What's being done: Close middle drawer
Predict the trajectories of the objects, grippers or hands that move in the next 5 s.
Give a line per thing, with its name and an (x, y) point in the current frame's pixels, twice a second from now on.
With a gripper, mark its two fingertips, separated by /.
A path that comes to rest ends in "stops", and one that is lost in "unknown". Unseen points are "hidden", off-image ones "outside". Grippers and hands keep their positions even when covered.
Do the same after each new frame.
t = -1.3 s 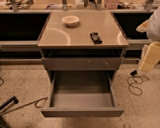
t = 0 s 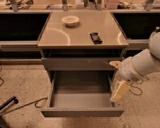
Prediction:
robot gripper: (110, 63)/(112, 101) (107, 72)/(110, 110) (105, 81)/(109, 120) (103, 91)/(110, 126) (103, 95)/(110, 127) (101, 98)/(108, 127) (99, 106)/(104, 127) (96, 114)/(101, 127) (95, 116)/(99, 127) (94, 114)/(97, 127) (93, 114)/(96, 127)

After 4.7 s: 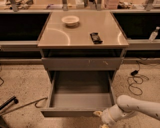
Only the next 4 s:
gray drawer: (82, 93) (82, 92) (82, 90) (82, 87) (82, 84) (82, 80) (82, 75) (82, 74) (82, 72)
robot gripper: (93, 113)/(97, 127) (93, 113)/(96, 127) (92, 109)/(95, 127) (92, 105)/(94, 125) (91, 100)/(93, 122) (91, 95)/(93, 118) (91, 90)/(92, 112) (90, 87)/(91, 106) (91, 84)/(90, 101)

